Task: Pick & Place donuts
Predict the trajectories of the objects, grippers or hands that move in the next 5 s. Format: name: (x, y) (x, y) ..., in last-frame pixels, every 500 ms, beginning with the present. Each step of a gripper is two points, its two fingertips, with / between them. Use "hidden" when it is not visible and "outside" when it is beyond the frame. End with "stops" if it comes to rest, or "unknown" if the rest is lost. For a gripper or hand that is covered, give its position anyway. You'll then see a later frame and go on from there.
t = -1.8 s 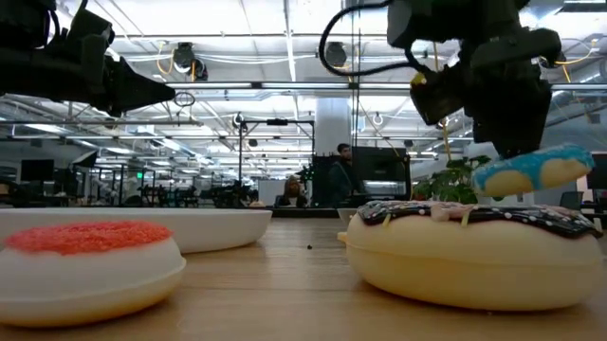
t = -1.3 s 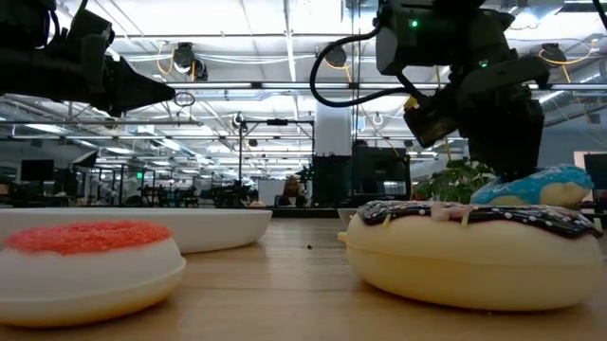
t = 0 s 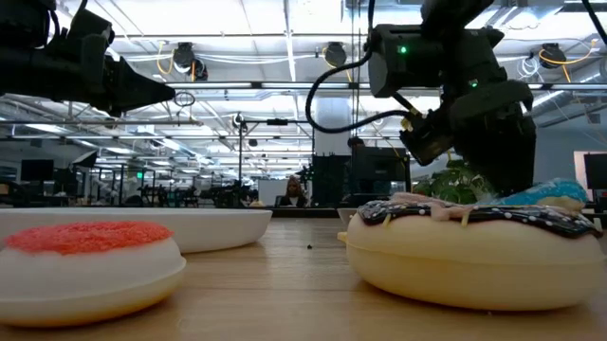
blue frosted donut: (529, 206) (522, 206) (512, 206) (500, 207) stops
beige plate: (457, 228) (449, 228) (444, 228) stops
robot's right gripper: (508, 208)/(508, 208) (494, 211)/(493, 212) (489, 203)/(488, 208) (466, 166)/(466, 175) (407, 48)/(400, 66) (443, 67)/(442, 68) (469, 52)/(468, 52) (484, 40)/(484, 40) (489, 53)/(489, 53) (486, 15)/(486, 15) outside

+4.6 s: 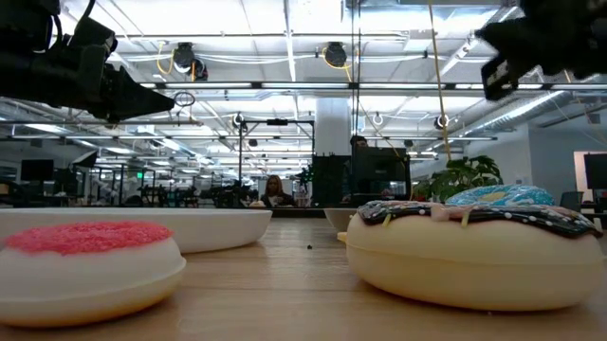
large chocolate frosted donut: (473, 256) (473, 256) (473, 256) (473, 256) (473, 256) (473, 256) (475, 255) (478, 254) (475, 253) (476, 222) (499, 148)
robot's right gripper: (481, 11)/(481, 11) outside outside (356, 33)/(356, 34) (394, 96)/(380, 105) (417, 116)/(384, 131) (425, 151)/(386, 166) (434, 228)/(398, 224) (437, 264)/(405, 253) (390, 170)/(388, 171) outside

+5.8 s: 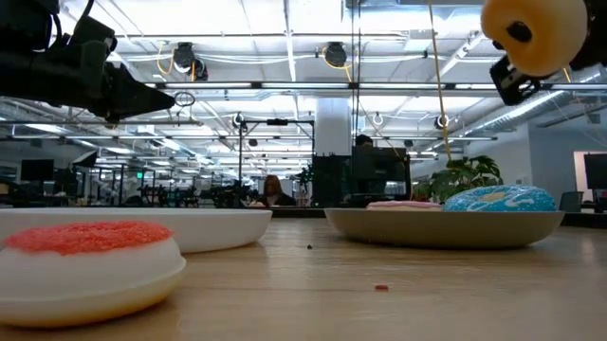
large chocolate frosted donut: (534, 28) (538, 43) (539, 54) (529, 56) (519, 54) (445, 14) (395, 90) (404, 172) (407, 193) (416, 203) (422, 212)
robot's right gripper: (501, 21)/(500, 22) (510, 44)/(508, 45) (509, 49)/(507, 51) (503, 74)/(502, 75) (497, 71)/(496, 72) (429, 17)/(428, 18) (372, 98)/(371, 99) (389, 174)/(389, 174) (389, 190)/(389, 191) (402, 203)/(401, 203) (404, 204)/(401, 208)

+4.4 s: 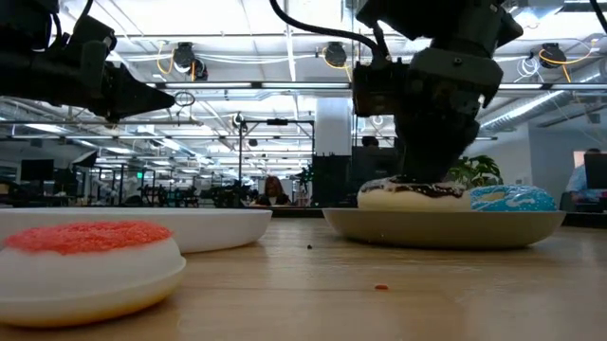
large chocolate frosted donut: (414, 200) (422, 213) (419, 211) (414, 214) stops
robot's left gripper: (177, 100)/(177, 100) (177, 100)/(177, 100) (177, 100)/(177, 100) (177, 102)/(177, 101) (177, 102)/(177, 101) (177, 92)/(178, 91) (178, 97)/(178, 96) (178, 98)/(178, 97) (166, 146)/(166, 145) (172, 108)/(171, 107) (84, 7)/(83, 5)
robot's right gripper: (397, 197)/(397, 198) (403, 206)/(401, 209) (404, 203)/(399, 208) (399, 168)/(396, 181) (398, 38)/(389, 51) (467, 1)/(466, 1) (470, 19)/(470, 19) (475, 30)/(475, 30) (480, 18)/(480, 18) (482, 33)/(482, 33) (488, 16)/(488, 16)

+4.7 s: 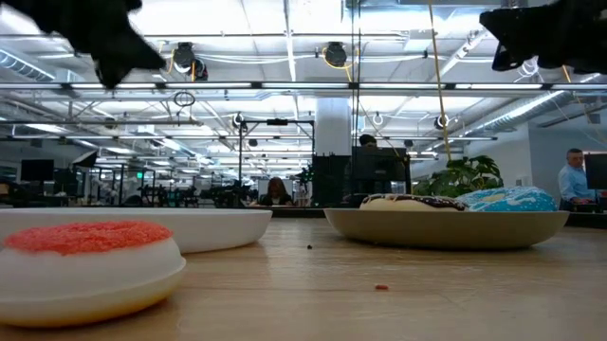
robot's left gripper: (167, 61)/(167, 59) outside outside outside outside outside outside outside outside outside (119, 93)/(118, 92)
robot's right gripper: (486, 19)/(486, 19) (488, 16)/(488, 16) (498, 8)/(498, 8) (498, 7)/(498, 7) (498, 5)/(498, 5) (498, 4)/(498, 4) (498, 3)/(498, 3) (498, 1)/(498, 1) stops

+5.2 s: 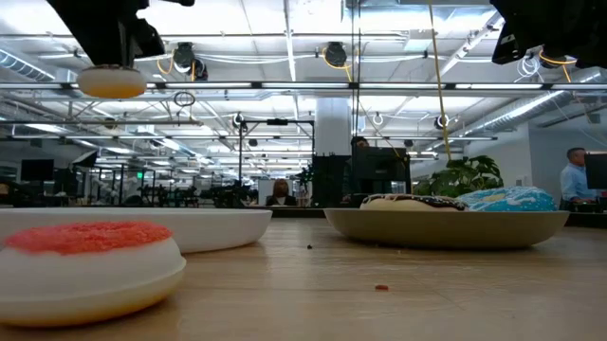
small white donut with brown topping: (112, 81) (125, 87) (138, 92) (159, 122) (191, 189) (192, 219) (189, 208) (192, 190) (197, 190) (186, 196) (188, 194)
robot's left gripper: (129, 95)/(128, 94) (124, 94)/(123, 93) (134, 98)/(133, 97) (182, 132)/(181, 131) (206, 197)/(205, 197) (198, 223)/(195, 225) (202, 203)/(192, 207) (201, 193)/(188, 193) (200, 193)/(195, 192) (210, 198)/(186, 198) (197, 197)/(195, 197)

